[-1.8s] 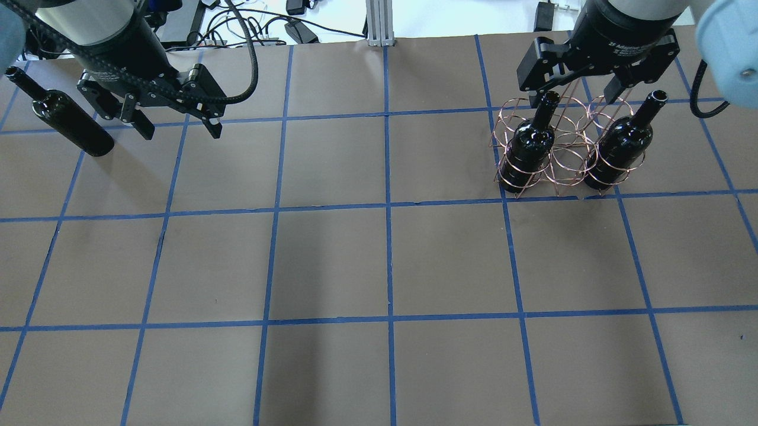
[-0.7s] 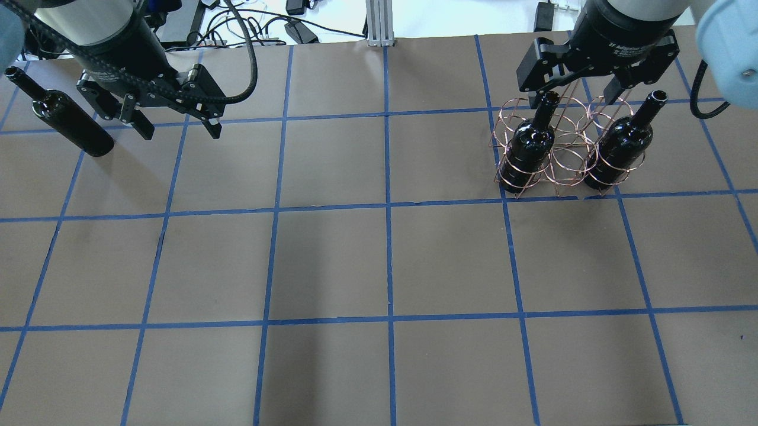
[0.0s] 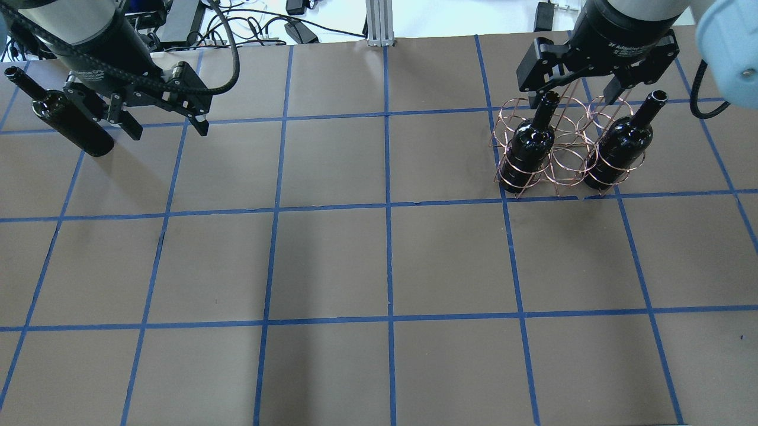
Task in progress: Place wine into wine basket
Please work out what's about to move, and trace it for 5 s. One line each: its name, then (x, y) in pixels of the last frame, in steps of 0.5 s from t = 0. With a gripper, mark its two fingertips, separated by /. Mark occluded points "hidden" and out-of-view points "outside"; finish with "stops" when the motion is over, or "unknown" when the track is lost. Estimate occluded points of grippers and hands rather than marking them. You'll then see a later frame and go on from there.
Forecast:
robot's left gripper: (142, 135)/(203, 131) (86, 119)/(142, 116) (11, 93)/(65, 90) outside/(29, 87) outside/(23, 85) outside/(33, 82) outside/(40, 81) (7, 89)/(40, 85) (15, 90)/(37, 87) (18, 90)/(34, 88) (30, 85)/(46, 83)

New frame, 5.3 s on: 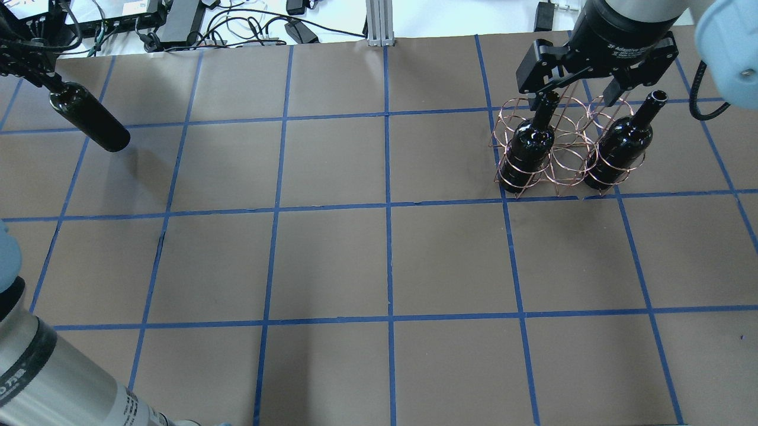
dark wine bottle: (84, 111) (158, 120) (207, 143) (247, 171) (268, 203) (276, 210) stops
robot's left gripper: (55, 76)/(71, 75) (120, 88)/(137, 86) (195, 114)/(213, 113) (228, 158)/(246, 158) (238, 178)/(256, 179) (248, 183)/(266, 184) (249, 182)/(266, 183) (239, 180)/(267, 181) (183, 145)/(240, 141) (75, 115)/(137, 107) (7, 128)/(70, 113)
robot's right gripper: (528, 111)/(595, 110) (528, 111)/(595, 110) (528, 112)/(595, 110) (528, 112)/(595, 110) (528, 112)/(595, 111) (528, 112)/(595, 111) (529, 111)/(597, 109) (530, 112)/(598, 110) (531, 111)/(599, 109) (487, 118)/(553, 116) (346, 126)/(406, 136)

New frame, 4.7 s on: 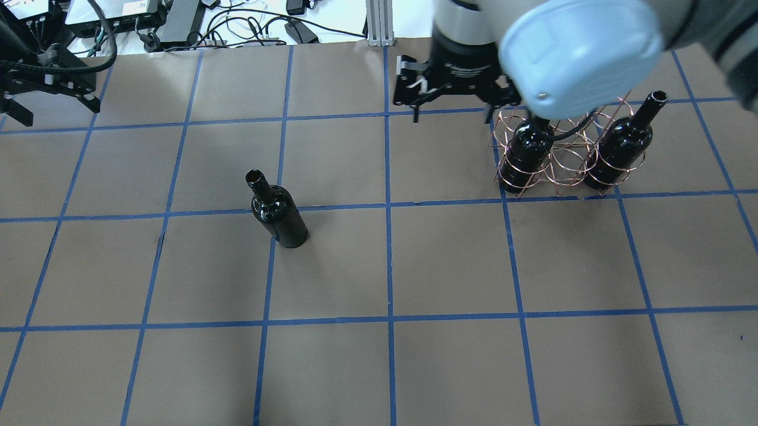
dark wine bottle: (277, 212) (277, 212) (277, 212) (277, 212) (277, 212) (277, 212) (277, 212) (277, 212) (277, 212) (278, 212) (306, 199)
robot's left gripper: (38, 119)/(100, 107) outside/(40, 120) outside/(20, 126) outside/(34, 120) outside/(40, 126) outside/(40, 128) outside/(44, 131) outside/(51, 131) outside/(54, 131) outside/(58, 133) (3, 146)/(67, 132)
robot's right gripper: (420, 120)/(484, 123) (297, 138)/(354, 153) (238, 157)/(292, 178) (219, 166)/(270, 188) (218, 179)/(268, 195) (224, 185)/(269, 196) (233, 186)/(269, 192) (239, 189)/(267, 193) (244, 191)/(264, 194) (248, 194)/(267, 197) (264, 183)/(284, 185)

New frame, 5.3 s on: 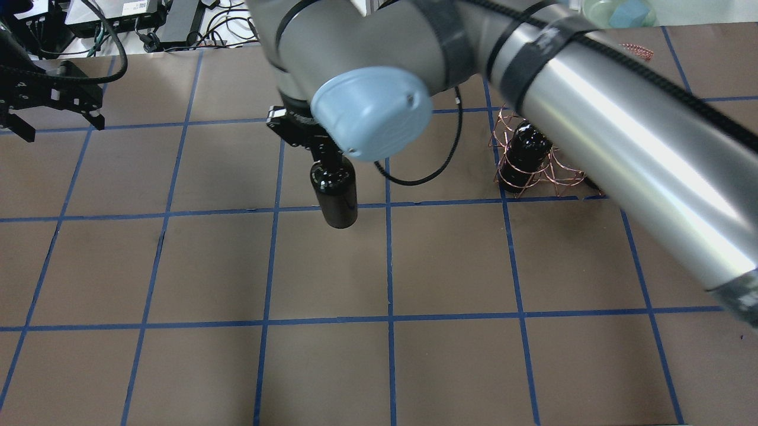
dark wine bottle: (334, 186) (440, 168) (608, 154) (640, 132) (614, 112) (597, 107) (593, 111) (593, 115) (593, 116) (593, 118) (590, 124)
robot's left gripper: (31, 137)/(96, 126) (84, 131)/(147, 122) (122, 133)/(185, 128) (127, 143)/(189, 137) (127, 143)/(190, 138) (142, 145)/(204, 141) stops
robot's right gripper: (310, 159)/(331, 162) (472, 129)/(497, 129) (610, 118)/(637, 115) (660, 97)/(685, 96) (626, 79)/(649, 79) (602, 76)/(623, 76) (599, 80)/(620, 79) (599, 85)/(620, 85) (598, 87)/(618, 86) stops

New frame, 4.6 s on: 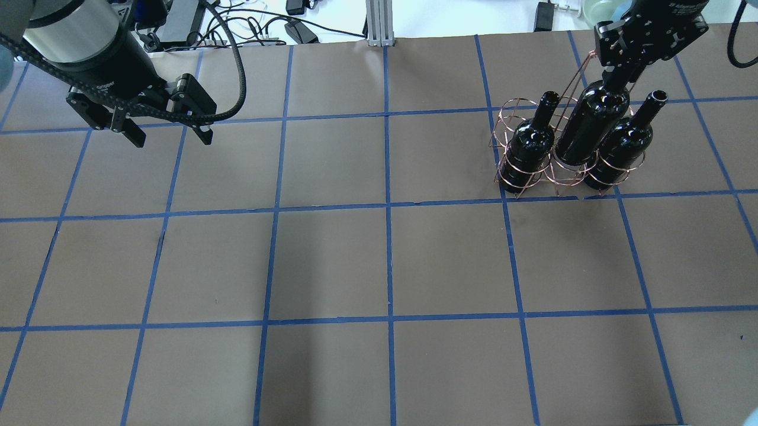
dark wine bottle: (593, 118) (589, 125) (585, 132) (581, 139) (579, 144) stops
robot's left gripper: (146, 142)/(208, 139) (146, 143)/(208, 140) (145, 142)/(207, 139) (140, 142)/(202, 139) (139, 142)/(201, 139) (137, 141)/(200, 138) (137, 142)/(200, 139) (137, 142)/(200, 139) (136, 141)/(198, 138) (131, 141)/(193, 137) (129, 141)/(192, 137)
robot's right gripper: (599, 88)/(619, 87) (596, 94)/(616, 93) (592, 102)/(611, 100) (582, 110)/(599, 109) (579, 116)/(596, 114) (577, 124)/(594, 122) (578, 114)/(609, 111) (583, 82)/(640, 75) (535, 104)/(601, 100) (510, 118)/(577, 115) (512, 126)/(579, 124)

